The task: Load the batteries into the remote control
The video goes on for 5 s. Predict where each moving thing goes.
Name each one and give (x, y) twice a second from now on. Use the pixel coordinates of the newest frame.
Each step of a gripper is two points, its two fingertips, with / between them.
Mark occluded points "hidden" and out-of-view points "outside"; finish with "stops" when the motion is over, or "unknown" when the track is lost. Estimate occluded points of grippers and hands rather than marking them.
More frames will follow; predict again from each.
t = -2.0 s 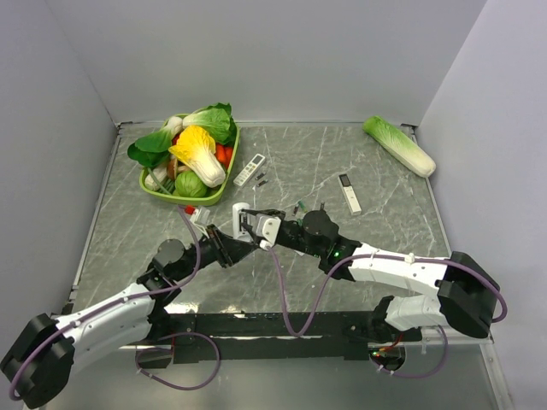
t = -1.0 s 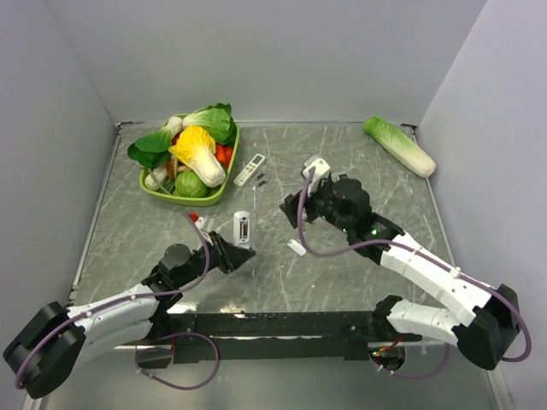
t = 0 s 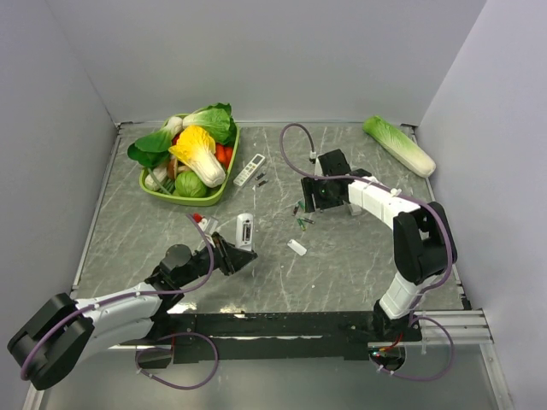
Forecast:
white remote with open battery compartment: (244, 239) (245, 241) (246, 242) (245, 240) (230, 233) (226, 233) (227, 235) (227, 235) stops
robot's left gripper: (253, 251)/(256, 253) (254, 254)/(257, 256) (255, 254)/(257, 256) (254, 253)/(257, 255) (241, 241)/(244, 243) (235, 243)/(239, 245) stops
robot's right gripper: (307, 210)/(324, 206) (308, 217)/(321, 213) (304, 217)/(313, 214) (314, 213)/(323, 209) (317, 204)/(327, 202) (316, 209)/(324, 207) (321, 210)/(321, 210) (325, 226)/(327, 226) (320, 232)/(329, 230) (315, 238)/(323, 237) (309, 234)/(318, 232)

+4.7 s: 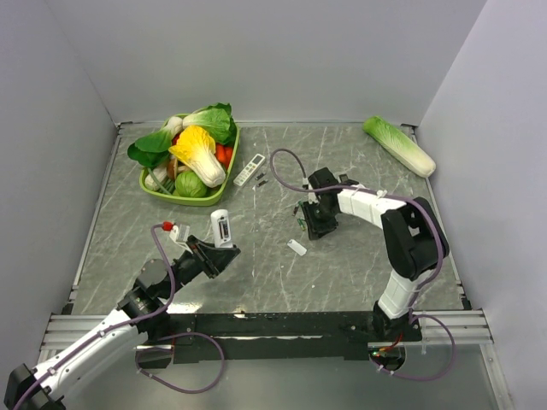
robot's right gripper: (310, 238)/(319, 236) (306, 238)/(319, 234) (308, 241)/(329, 236) (307, 242)/(328, 237) (304, 239)/(326, 234) (300, 236)/(321, 231) (297, 229)/(318, 224) (318, 221)/(335, 213) (320, 214)/(329, 209) (321, 207)/(336, 199) (320, 185)/(335, 178)

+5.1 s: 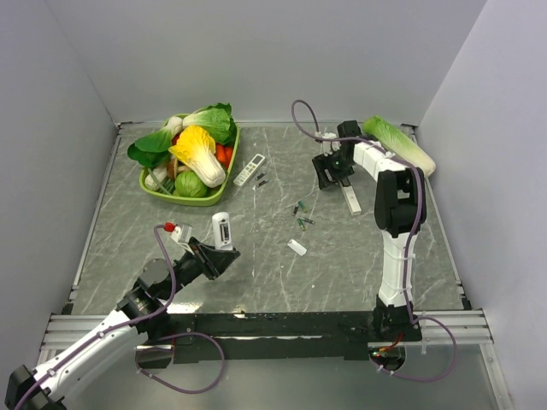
small black battery: hidden hidden hidden (330, 183) (332, 194) (345, 213) (346, 214) hidden hidden hidden hidden
robot's right gripper: (320, 188)/(334, 181) (320, 191)/(332, 184) (321, 192)/(334, 185) (318, 174)/(331, 167) (318, 188)/(329, 183) (322, 196)/(335, 192) (336, 211)/(350, 212) (341, 213)/(352, 216) (342, 216)/(349, 218) (343, 218)/(348, 219) (339, 219)/(339, 219)

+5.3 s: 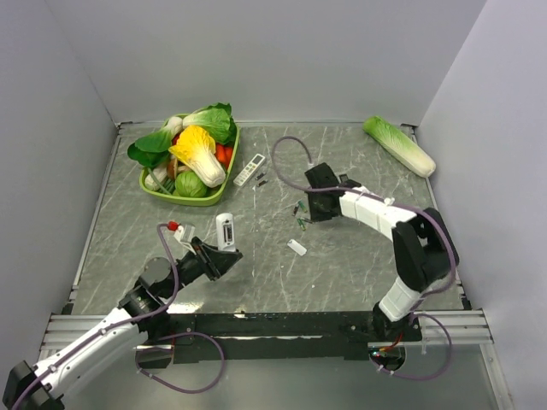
white remote with open battery compartment: (227, 240) (231, 239) (230, 235) (230, 233) (229, 231) stops
small black battery: hidden (256, 222) (239, 224) (232, 224) (231, 224) (231, 223) (231, 224) (230, 223) hidden hidden (231, 220)
robot's left gripper: (238, 251)/(241, 253) (241, 250)/(244, 251) (241, 245)/(244, 246) (242, 243)/(245, 244) (243, 241)/(246, 242) (245, 241)/(248, 242) (246, 242)/(248, 242) (246, 241)/(248, 241) stops
robot's right gripper: (315, 219)/(316, 219) (262, 228)/(263, 227) (241, 233)/(242, 233) (234, 237)/(235, 236) (234, 236)/(235, 236) (232, 232)/(233, 232) (232, 233)/(234, 232) (230, 232)/(233, 230) (227, 230)/(233, 228) (226, 230)/(235, 225) (243, 229)/(251, 216)

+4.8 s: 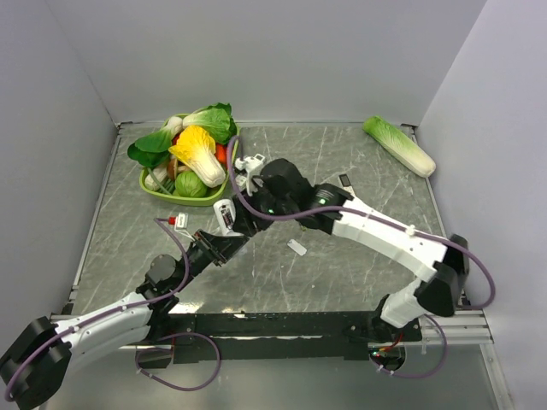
white remote with open battery compartment: (232, 228) (234, 230) (236, 232) (238, 233) (239, 235) (239, 235) (239, 236) (238, 237) (238, 239) (235, 241) (232, 242)
small black battery: (230, 219) (233, 221) hidden hidden hidden hidden hidden hidden hidden (235, 231) (232, 232)
robot's left gripper: (246, 236)/(247, 236) (250, 240)/(250, 240) (252, 243)/(253, 243) (253, 245)/(254, 245) (254, 247)/(255, 247) (254, 247)/(255, 247) (252, 245)/(253, 244) (254, 247)/(255, 248) (253, 249)/(255, 250) (247, 251)/(249, 252) (244, 252)/(247, 252)
robot's right gripper: (233, 229)/(243, 219) (249, 234)/(252, 217) (239, 236)/(238, 224) (238, 239)/(237, 228) (236, 236)/(235, 228) (234, 234)/(234, 228) (231, 231)/(231, 226) (230, 225)/(230, 223) (242, 224)/(246, 204) (282, 220)/(303, 203) (289, 245)/(308, 235)

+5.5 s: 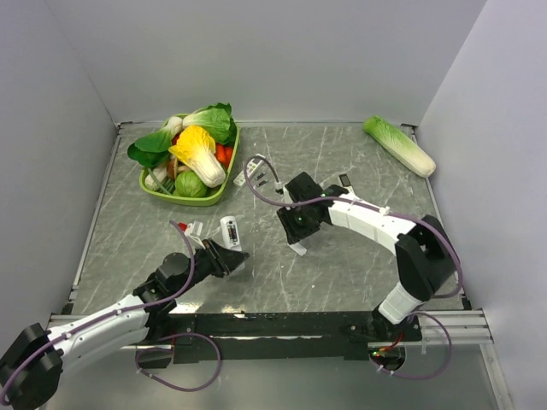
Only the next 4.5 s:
robot's right gripper: (290, 242)/(299, 237) (286, 238)/(291, 234) (288, 242)/(292, 238) (288, 244)/(292, 241) (289, 240)/(289, 240) (277, 229)/(277, 229) (260, 234)/(260, 234) (250, 253)/(250, 253) (251, 250)/(251, 250) (256, 241)/(257, 240)

